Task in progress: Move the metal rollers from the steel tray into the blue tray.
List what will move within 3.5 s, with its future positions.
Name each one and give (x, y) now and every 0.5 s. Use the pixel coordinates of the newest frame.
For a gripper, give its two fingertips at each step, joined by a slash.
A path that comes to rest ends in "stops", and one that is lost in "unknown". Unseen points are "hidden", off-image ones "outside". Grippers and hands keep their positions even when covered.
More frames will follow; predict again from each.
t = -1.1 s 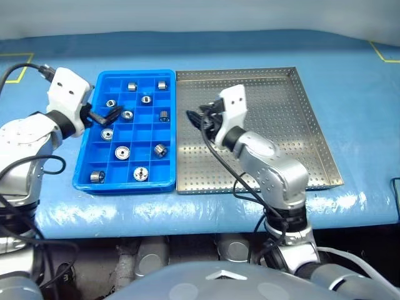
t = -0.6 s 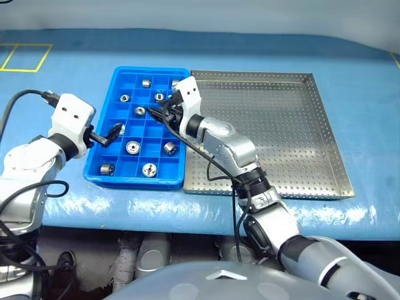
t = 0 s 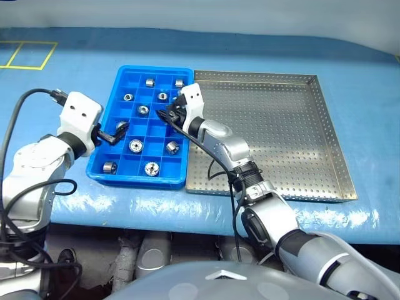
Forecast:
metal roller: (170, 116) (169, 114) (167, 116) (167, 120) (166, 124) (164, 130) (165, 127) hidden
left gripper: (129, 123)/(100, 107) (131, 125)/(102, 109) (126, 129)/(98, 114) (124, 133)/(95, 119) (122, 137)/(92, 124) (127, 136)/(97, 123) (184, 125)/(159, 109) (206, 126)/(188, 106)
right gripper: (156, 111)/(169, 105) (154, 110)/(168, 104) (152, 112)/(166, 106) (150, 115)/(165, 108) (149, 119)/(164, 110) (134, 109)/(153, 97) (217, 114)/(239, 100) (247, 129)/(275, 115)

